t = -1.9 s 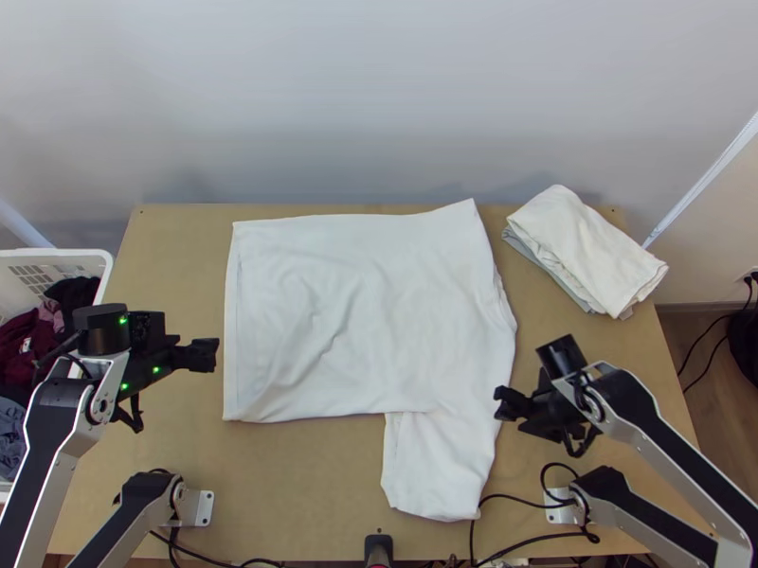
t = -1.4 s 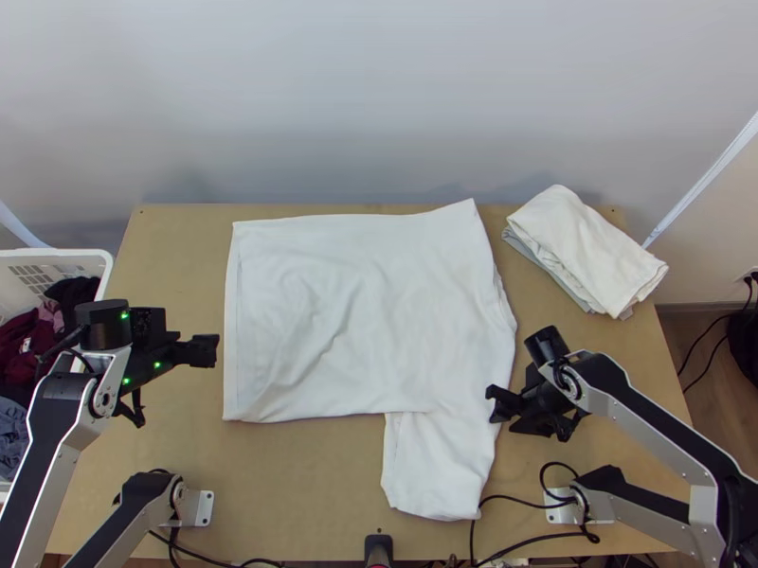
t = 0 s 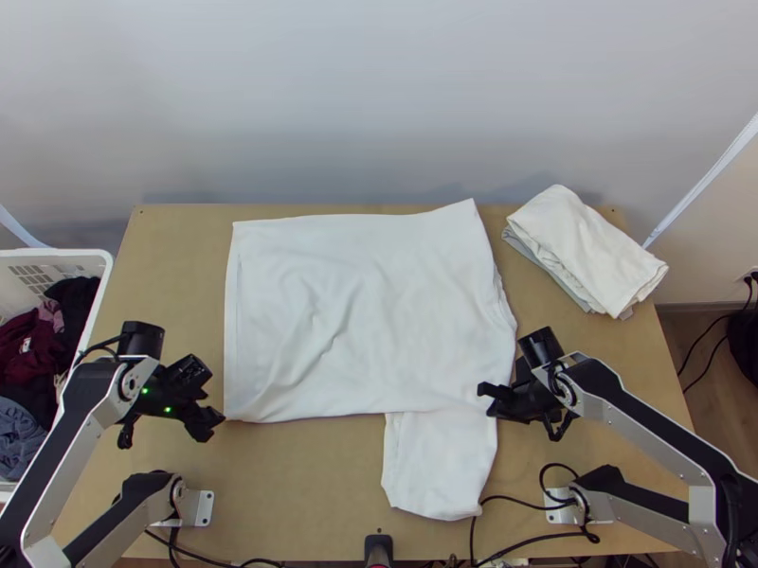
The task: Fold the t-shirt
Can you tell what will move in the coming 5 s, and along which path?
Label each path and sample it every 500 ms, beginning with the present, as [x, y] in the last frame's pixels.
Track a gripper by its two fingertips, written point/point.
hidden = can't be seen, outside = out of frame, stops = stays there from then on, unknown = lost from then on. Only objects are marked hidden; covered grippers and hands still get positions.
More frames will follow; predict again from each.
white t-shirt: [379, 337] [379, 337] [379, 334] [381, 320] [373, 287] [363, 220] [368, 159] [377, 125] [379, 234] [358, 370] [369, 410]
robot's left gripper: [217, 406]/[217, 406] [222, 416]/[222, 416] [237, 415]/[237, 415] [225, 379]/[225, 379] [214, 292]/[214, 292] [175, 184]/[175, 184] [114, 66]/[114, 66] outside outside outside [139, 304]/[139, 304]
robot's right gripper: [488, 411]/[488, 411] [488, 410]/[488, 410] [488, 410]/[488, 410] [496, 380]/[496, 380] [503, 299]/[503, 299] [543, 159]/[543, 159] [588, 39]/[588, 39] outside outside outside [562, 310]/[562, 310]

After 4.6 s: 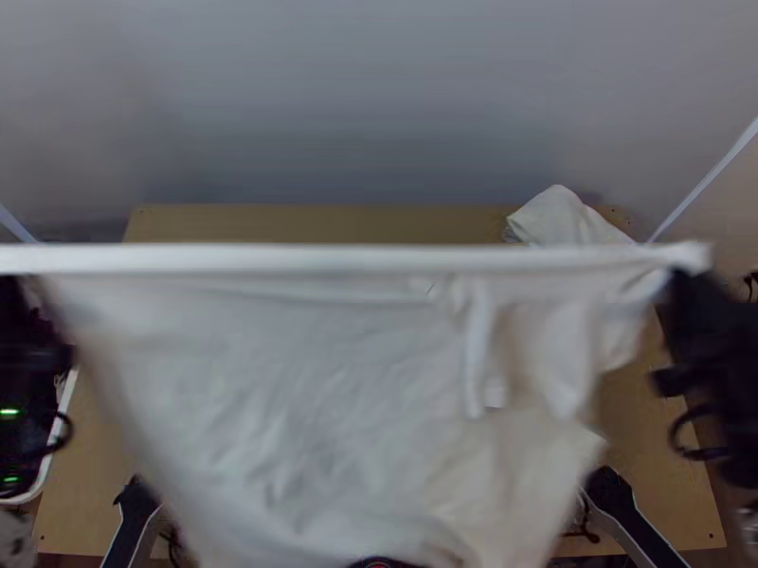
white t-shirt: [353, 396] [373, 413] [375, 404] [377, 377] [378, 350] [378, 340] [379, 340] [379, 350] [379, 357] stops
robot's left gripper: outside [145, 303]/[145, 303] [181, 287]/[181, 287] [200, 252]/[200, 252] [213, 219]/[213, 219] [224, 213]/[224, 213] [221, 223]/[221, 223] [217, 247]/[217, 247] [218, 263]/[218, 263] [224, 289]/[224, 289] [225, 312]/[225, 312]
robot's right gripper: [701, 234]/[701, 234] [554, 306]/[554, 306] [523, 273]/[523, 273] [508, 234]/[508, 234] [495, 217]/[495, 217] [495, 203]/[495, 203] [497, 216]/[497, 216] [500, 234]/[500, 234] [499, 261]/[499, 261] [497, 287]/[497, 287] [501, 300]/[501, 300]

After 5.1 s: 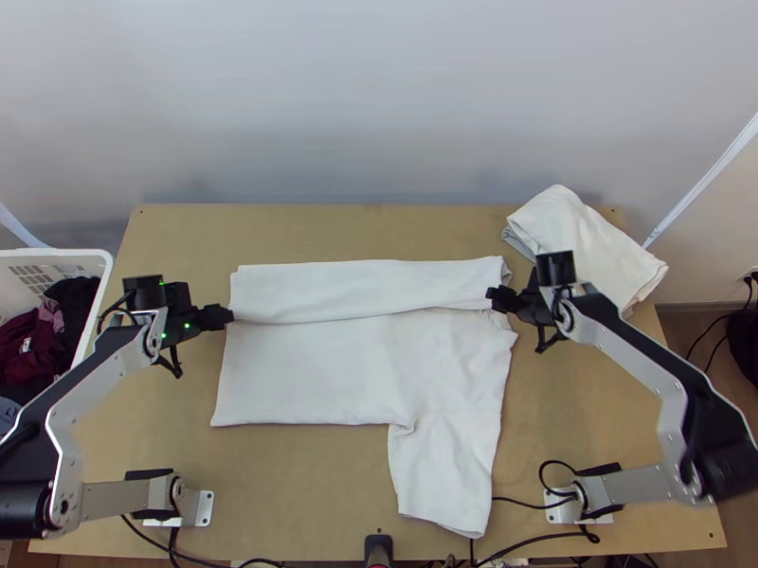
white t-shirt: [379, 361] [379, 361] [379, 361] [379, 361] [379, 361] [379, 361] [379, 361] [379, 360] [381, 356] [382, 344] [381, 323]
robot's left gripper: [222, 310]/[222, 310] [212, 322]/[212, 322] [209, 320]/[209, 320] [207, 323]/[207, 323] [210, 360]/[210, 360] [204, 416]/[204, 416] [215, 420]/[215, 420] [213, 406]/[213, 406] [202, 386]/[229, 416] [205, 342]/[238, 368] [214, 307]/[226, 314]
robot's right gripper: [504, 300]/[504, 300] [522, 346]/[522, 346] [509, 421]/[509, 421] [496, 426]/[496, 426] [489, 432]/[489, 432] [490, 430]/[490, 430] [490, 429]/[490, 429] [501, 425]/[501, 425] [499, 410]/[499, 410] [495, 376]/[495, 376] [497, 319]/[497, 319]

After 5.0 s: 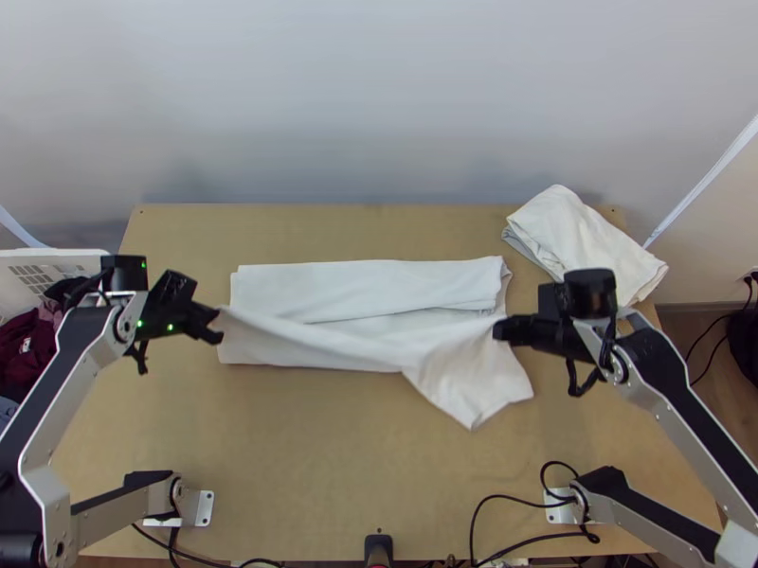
white t-shirt: [381, 323] [377, 306] [375, 301] [375, 301] [375, 300] [375, 300] [375, 299] [375, 299] [378, 299] [367, 299] [330, 298]
robot's left gripper: [214, 307]/[226, 314] [204, 264]/[240, 279] [207, 253]/[243, 265] [228, 263]/[263, 272] [223, 265]/[258, 272] [233, 265]/[233, 265] [230, 276]/[230, 276] [242, 301]/[242, 301] [269, 300]/[269, 300] [260, 292]/[260, 292] [170, 297]/[170, 297]
robot's right gripper: [497, 319]/[497, 319] [491, 266]/[491, 266] [479, 245]/[479, 245] [476, 250]/[476, 250] [479, 249]/[479, 249] [484, 238]/[484, 238] [493, 199]/[493, 199] [506, 162]/[506, 162] [511, 151]/[511, 151] [513, 150]/[513, 150] [507, 167]/[507, 167]

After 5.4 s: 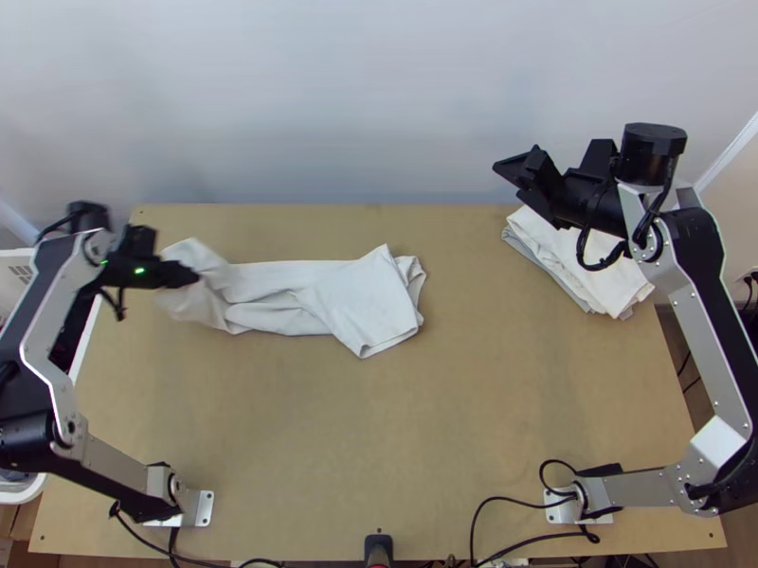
white t-shirt: [301, 297] [333, 292] [346, 295] [353, 296] [360, 298] stops
robot's left gripper: [199, 277]/[199, 277] [287, 259]/[287, 259] [351, 269]/[351, 269] [390, 280]/[390, 280] [426, 251]/[426, 251] [358, 224]/[358, 224] [333, 274]/[333, 274] [346, 294]/[346, 294] [341, 292]/[341, 292] [335, 291]/[335, 291] [328, 280]/[328, 280]
robot's right gripper: [505, 174]/[505, 174] [507, 174]/[507, 174] [505, 181]/[505, 181] [498, 205]/[498, 205] [488, 245]/[488, 245] [447, 282]/[447, 282] [434, 289]/[434, 289] [432, 289]/[432, 289] [420, 286]/[420, 286] [396, 288]/[396, 288] [384, 290]/[384, 290]

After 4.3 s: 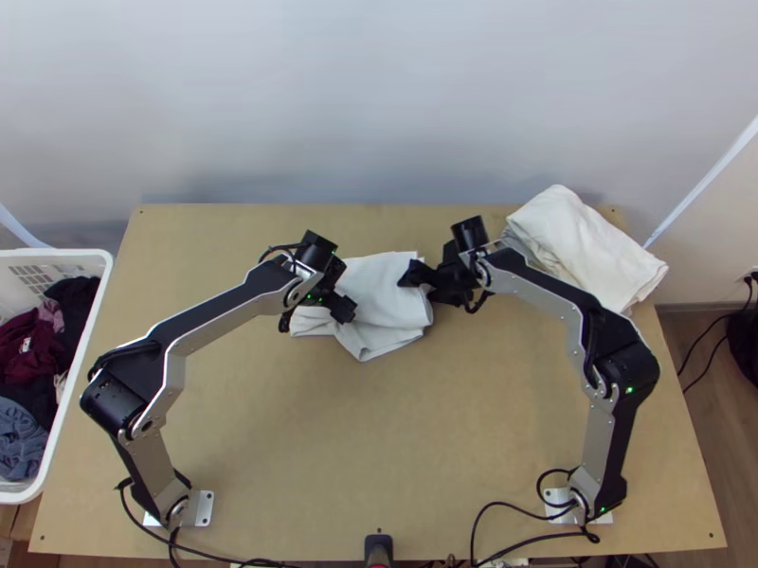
white t-shirt: [361, 299] [356, 301] [373, 293] [468, 236] [564, 178] [589, 165] [578, 199] [578, 225] [578, 231] stops
robot's left gripper: [338, 293]/[338, 293] [331, 286]/[331, 286] [307, 266]/[307, 266] [286, 261]/[286, 261] [285, 261]/[285, 261] [285, 260]/[285, 260] [284, 260]/[284, 260] [283, 266]/[283, 266] [273, 265]/[273, 265] stops
robot's right gripper: [410, 288]/[410, 288] [382, 291]/[382, 291] [401, 274]/[401, 274] [463, 214]/[463, 214] [594, 131]/[594, 131] [607, 129]/[607, 129] [590, 175]/[590, 175] [615, 222]/[615, 222] [701, 209]/[701, 209] [624, 224]/[624, 224] [643, 198]/[643, 198]

